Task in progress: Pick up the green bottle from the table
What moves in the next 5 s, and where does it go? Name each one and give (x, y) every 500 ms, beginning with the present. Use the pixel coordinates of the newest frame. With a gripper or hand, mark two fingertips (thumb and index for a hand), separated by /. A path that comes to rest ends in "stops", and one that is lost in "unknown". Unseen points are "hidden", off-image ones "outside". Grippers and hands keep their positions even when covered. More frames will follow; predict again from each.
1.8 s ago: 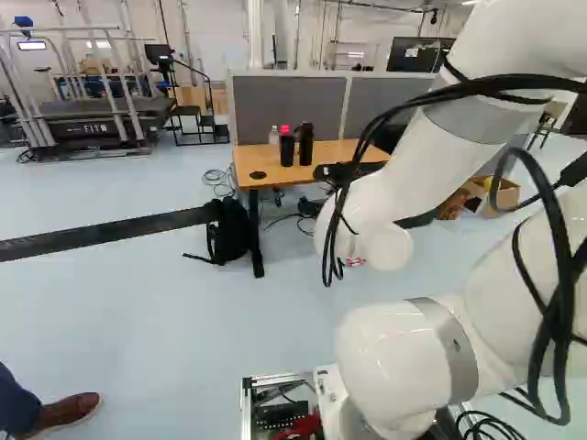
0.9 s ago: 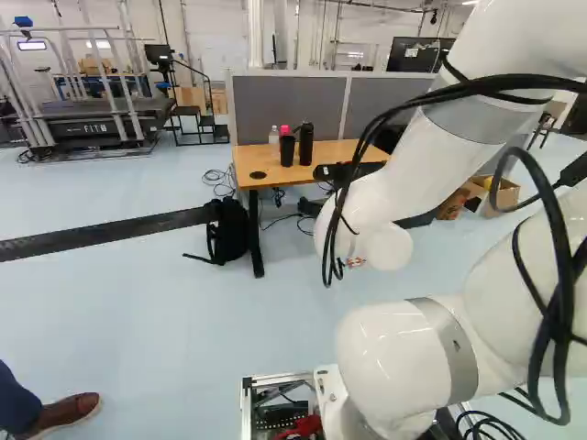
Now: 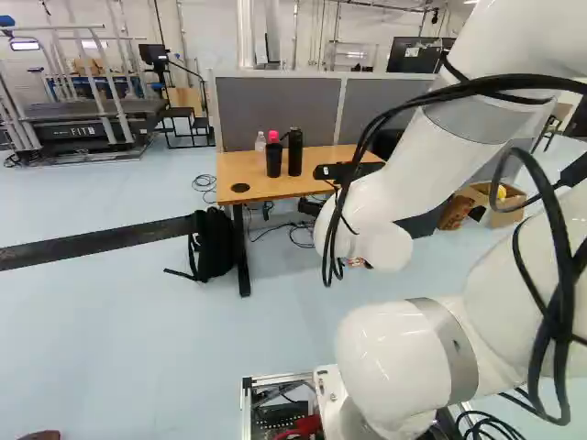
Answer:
green bottle with orange cap: hidden hidden hidden (270, 166) (258, 176) (247, 186) stops
robot's right gripper: (304, 199)/(343, 197) (304, 199)/(343, 197) (304, 199)/(343, 197) (304, 199)/(343, 197) (304, 199)/(343, 197) (305, 199)/(344, 197) (304, 197)/(343, 195) (301, 190)/(337, 187) (294, 192)/(327, 184) (280, 202)/(307, 186) (272, 207)/(292, 185)

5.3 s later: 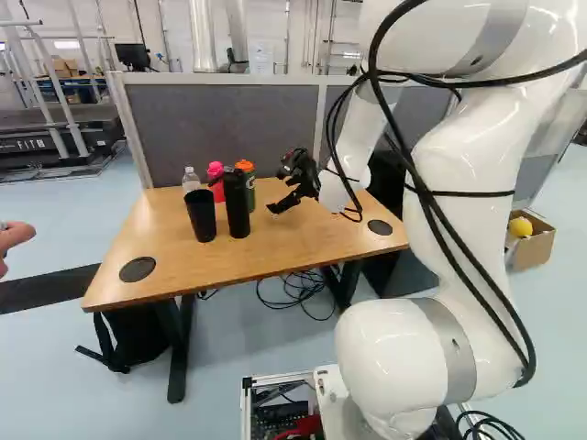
green bottle with orange cap: (246, 186) (246, 186) (246, 186) (246, 186) (244, 184) (245, 179) (248, 169) (255, 159) (262, 149) (269, 144) (272, 143)
human hand: (33, 230)/(6, 269) (43, 224)/(16, 260) (52, 227)/(26, 262) (50, 228)/(20, 260) (39, 232)/(8, 260) (29, 232)/(0, 260) (35, 241)/(1, 265) (39, 249)/(3, 275) (41, 257)/(5, 286) (47, 261)/(18, 268) outside
robot's right gripper: (266, 207)/(284, 185) (252, 204)/(268, 183) (240, 200)/(253, 179) (236, 196)/(245, 180) (235, 193)/(241, 183) (234, 185)/(240, 175) (238, 176)/(244, 165) (244, 166)/(251, 156) (251, 157)/(258, 146) (258, 151)/(265, 140) (263, 151)/(270, 140)

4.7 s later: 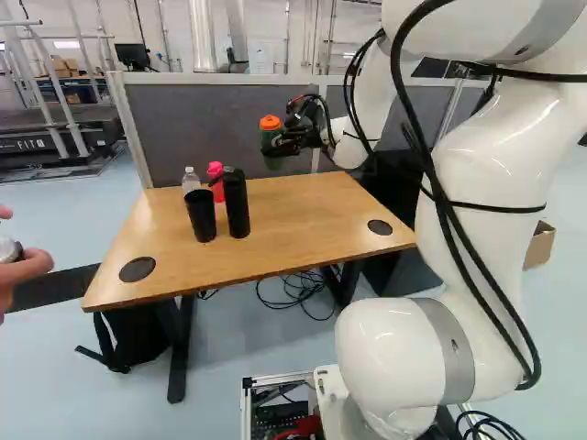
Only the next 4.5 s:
green bottle with orange cap: (271, 143) (273, 143) (274, 144) (276, 145) (280, 149) (289, 157) (301, 168) (311, 179) (319, 189) (322, 193)
robot's right gripper: (261, 151)/(268, 140) (263, 151)/(270, 140) (263, 150)/(271, 140) (264, 150)/(273, 140) (267, 152)/(279, 144) (277, 159)/(291, 153) (290, 171)/(305, 167) (301, 183)/(318, 181) (309, 193)/(327, 191) (313, 197)/(331, 196)

